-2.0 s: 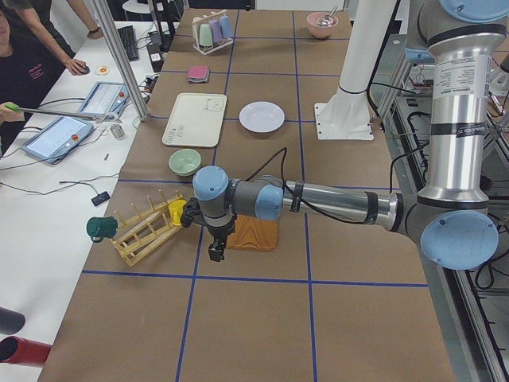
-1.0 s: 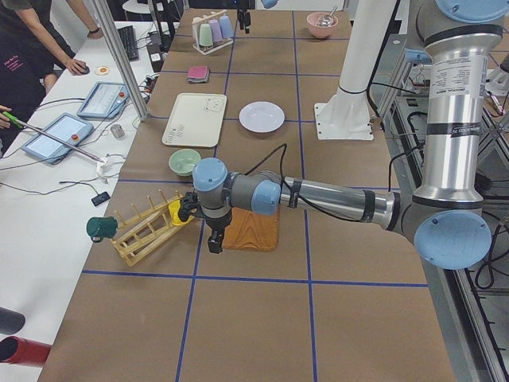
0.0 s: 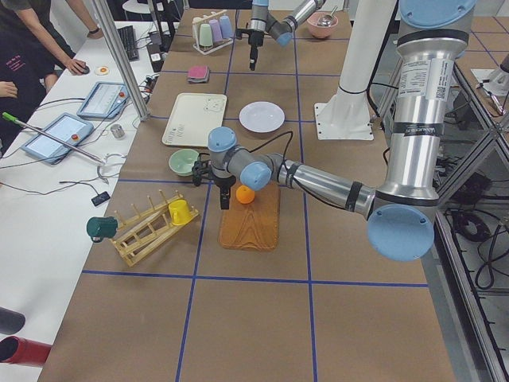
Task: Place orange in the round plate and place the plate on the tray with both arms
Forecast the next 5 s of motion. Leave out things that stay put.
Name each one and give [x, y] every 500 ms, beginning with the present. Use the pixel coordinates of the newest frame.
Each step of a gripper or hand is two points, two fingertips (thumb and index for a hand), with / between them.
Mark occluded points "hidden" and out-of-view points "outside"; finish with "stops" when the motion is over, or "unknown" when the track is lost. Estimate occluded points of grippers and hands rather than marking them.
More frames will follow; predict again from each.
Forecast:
orange: [245, 194] [245, 194] [245, 194] [245, 194] [245, 193] [246, 173] [247, 146] [250, 129] [255, 121] [257, 117] [258, 114]
nearer person's left-side hand: [14, 84]/[18, 91] [19, 90]/[25, 94] [25, 97]/[33, 98] [31, 103]/[41, 101] stops
robot's left gripper: [228, 202]/[228, 182] [237, 193]/[236, 175] [241, 196]/[240, 178] [244, 201]/[243, 183] [248, 202]/[247, 184] [247, 194]/[246, 180] [244, 157]/[242, 144] [256, 133]/[253, 121] [260, 127]/[257, 116] [260, 128]/[258, 115] [256, 122]/[254, 107]
robot's right gripper: [252, 69]/[253, 71] [251, 72]/[254, 75] [253, 76]/[257, 79] [256, 80]/[259, 83] [257, 81]/[260, 84] [257, 80]/[260, 84] [257, 86]/[260, 90] [259, 91]/[261, 95] [259, 94]/[262, 97] [259, 96]/[262, 99] [260, 100]/[262, 103]

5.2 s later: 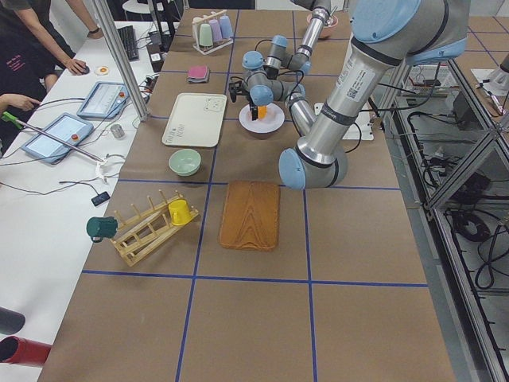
orange: [258, 112] [255, 116] [254, 122] [250, 127] [229, 121] [209, 114] [189, 108] [186, 112] [192, 114] [200, 116] [202, 117]
round white plate: [262, 117] [260, 120] [259, 121] [255, 121] [236, 116] [216, 111] [198, 106] [194, 110] [196, 112] [199, 114] [200, 115]
farther person's left-side hand: [85, 64]/[87, 72] [85, 64]/[87, 72] [85, 64]/[87, 72] [85, 64]/[87, 72] [85, 64]/[87, 72] [85, 64]/[87, 72] [85, 64]/[87, 72] [85, 64]/[87, 72] [88, 49]/[91, 56] [92, 33]/[95, 40] [90, 42]/[92, 49]
robot's left gripper: [254, 120]/[251, 105] [252, 121]/[250, 106] [251, 122]/[249, 106] [247, 122]/[246, 106] [241, 125]/[242, 108] [230, 139]/[234, 123] [222, 148]/[228, 132] [221, 150]/[227, 134] [221, 151]/[227, 135] [220, 151]/[226, 136] [216, 161]/[224, 146]
robot's right gripper: [259, 100]/[262, 104] [256, 100]/[258, 102] [256, 101]/[256, 101] [255, 100]/[255, 100] [243, 92]/[243, 93] [223, 83]/[224, 84] [209, 90]/[210, 90] [206, 94]/[206, 94] [207, 97]/[208, 98] [214, 94]/[222, 97] [225, 74]/[230, 75]

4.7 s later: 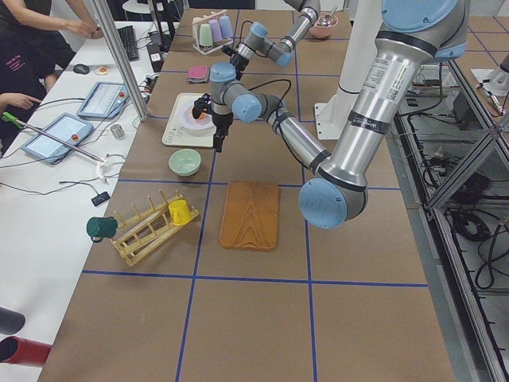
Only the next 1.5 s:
nearer person's left-side hand: [32, 103]/[41, 102] [32, 103]/[41, 102] [28, 104]/[34, 105] [16, 107]/[11, 117]
farther person's left-side hand: [93, 27]/[96, 34] [88, 49]/[91, 56] [85, 64]/[87, 72] [85, 64]/[87, 72]
robot's left gripper: [219, 152]/[226, 137] [212, 169]/[221, 153] [205, 193]/[218, 177] [208, 229]/[222, 210]
robot's right gripper: [219, 87]/[227, 90] [227, 69]/[230, 69] [226, 52]/[226, 49] [228, 37]/[226, 31]

